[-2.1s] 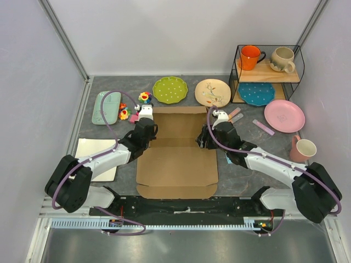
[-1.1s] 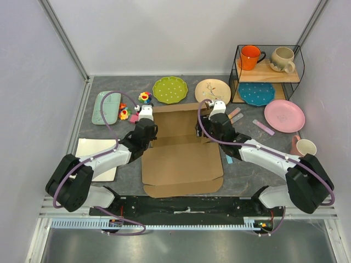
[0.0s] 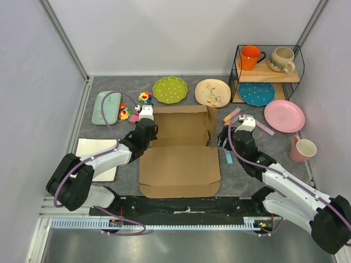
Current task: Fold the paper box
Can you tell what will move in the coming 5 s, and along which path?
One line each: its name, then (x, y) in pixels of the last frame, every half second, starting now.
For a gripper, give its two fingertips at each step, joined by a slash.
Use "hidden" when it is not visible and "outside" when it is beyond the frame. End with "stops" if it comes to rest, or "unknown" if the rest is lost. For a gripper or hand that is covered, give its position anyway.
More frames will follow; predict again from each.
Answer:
robot's left gripper: (151, 128)/(151, 128) (151, 128)/(151, 128) (151, 127)/(151, 127) (152, 125)/(152, 125) (156, 125)/(156, 125) (155, 124)/(155, 124) (157, 123)/(157, 123) (156, 125)/(156, 125) (155, 124)/(155, 124) (153, 124)/(153, 124) (152, 122)/(152, 122)
robot's right gripper: (219, 135)/(234, 136) (207, 128)/(222, 129) (199, 117)/(212, 117) (196, 117)/(209, 116) (197, 120)/(210, 119) (205, 119)/(211, 119) (212, 118)/(212, 118) (209, 117)/(216, 117) (213, 120)/(213, 120) (211, 122)/(211, 122) (202, 124)/(217, 123)

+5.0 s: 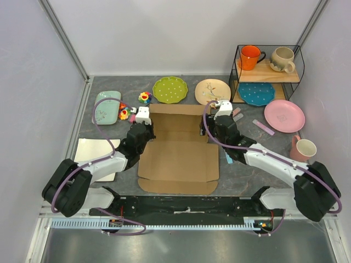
brown cardboard box: (179, 150) (178, 150) (178, 150) (179, 152) (179, 156) (179, 160) (178, 164) (177, 168) (184, 174) (186, 180) (179, 176)
robot's left gripper: (152, 122)/(152, 122) (151, 122)/(151, 122) (152, 122)/(152, 122) (152, 126)/(152, 126) (153, 130)/(153, 130) (149, 133)/(149, 133) (153, 133)/(153, 133) (150, 132)/(166, 134) (148, 134)/(163, 139) (152, 137)/(159, 140) (153, 125)/(159, 127)
robot's right gripper: (201, 123)/(217, 122) (203, 129)/(220, 127) (206, 105)/(223, 106) (201, 112)/(215, 113) (202, 113)/(213, 114) (202, 115)/(212, 115) (200, 120)/(210, 119) (197, 125)/(206, 124) (198, 127)/(207, 125) (201, 130)/(212, 127) (200, 124)/(215, 123)

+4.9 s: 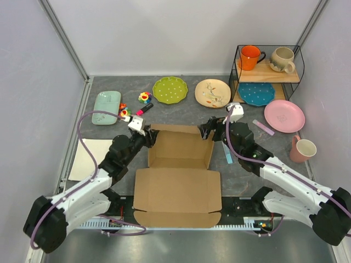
brown cardboard box: (179, 178) (182, 163) (182, 161) (183, 160) (184, 156) (183, 153) (181, 150) (180, 148) stops
robot's left gripper: (153, 125)/(159, 127) (154, 116)/(158, 117) (154, 114)/(158, 115) (155, 114)/(159, 115) (153, 115)/(165, 120) (153, 122)/(162, 124) (157, 120)/(157, 120) (147, 117)/(163, 119) (144, 118)/(161, 117) (150, 120)/(166, 121) (147, 118)/(163, 121)
robot's right gripper: (200, 125)/(215, 123) (209, 119)/(226, 118) (208, 135)/(223, 134) (209, 128)/(211, 128) (213, 125)/(213, 125) (212, 122)/(212, 122) (213, 121)/(213, 121) (214, 120)/(214, 120) (212, 119)/(212, 119) stops

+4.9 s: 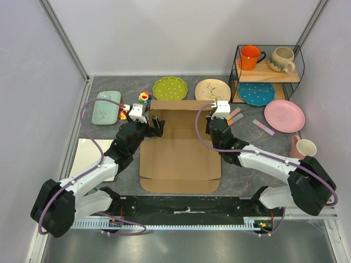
robot's left gripper: (147, 117)/(163, 120) (147, 117)/(160, 119) (155, 114)/(157, 114) (151, 113)/(159, 114) (149, 117)/(154, 118) (155, 117)/(155, 117) (152, 115)/(158, 115) (153, 122)/(153, 122) stops
robot's right gripper: (212, 117)/(212, 117) (212, 117)/(212, 117) (212, 118)/(212, 118) (212, 118)/(212, 118) (211, 118)/(211, 118) (212, 119)/(212, 119) (212, 118)/(212, 118) (211, 118)/(211, 118) (204, 119)/(213, 118) (195, 126)/(212, 122) (209, 112)/(225, 113)

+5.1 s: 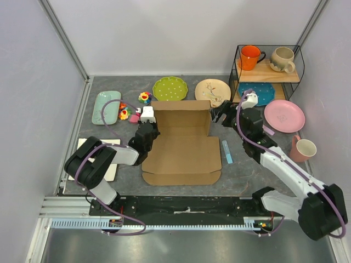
robot's left gripper: (154, 119)/(154, 119) (158, 117)/(158, 117) (156, 120)/(163, 121) (151, 118)/(162, 121) (144, 127)/(156, 131) (145, 112)/(158, 113) (152, 112)/(161, 111) (157, 111)/(160, 110) (156, 113)/(159, 112) (156, 115)/(159, 114) (156, 117)/(159, 116)
robot's right gripper: (211, 109)/(225, 112) (206, 105)/(217, 108) (208, 109)/(215, 110) (208, 109)/(216, 110) (209, 109)/(216, 110) (209, 110)/(216, 111) (208, 111)/(215, 112) (208, 114)/(216, 115) (210, 118)/(216, 120) stops

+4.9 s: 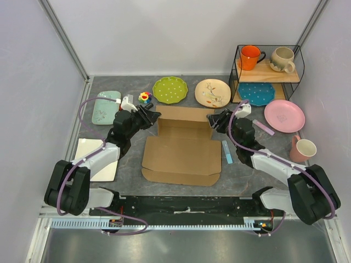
brown cardboard box: (183, 147) (183, 147) (183, 147) (183, 147) (184, 147) (184, 147) (184, 147) (184, 147) (184, 146) (179, 139) (174, 119)
robot's left gripper: (156, 117)/(159, 115) (155, 117)/(158, 116) (156, 118)/(159, 117) (153, 118)/(158, 116) (142, 116)/(154, 110) (129, 127)/(142, 122) (120, 139)/(133, 133) (119, 141)/(132, 135) (119, 141)/(132, 135) (114, 134)/(128, 128) (109, 126)/(123, 119)
robot's right gripper: (209, 116)/(216, 118) (210, 117)/(217, 119) (210, 118)/(216, 120) (210, 118)/(222, 121) (218, 115)/(233, 119) (186, 118)/(204, 109) (188, 128)/(197, 116) (189, 123)/(193, 114) (192, 117)/(192, 116) (198, 109)/(198, 109) (213, 79)/(213, 79)

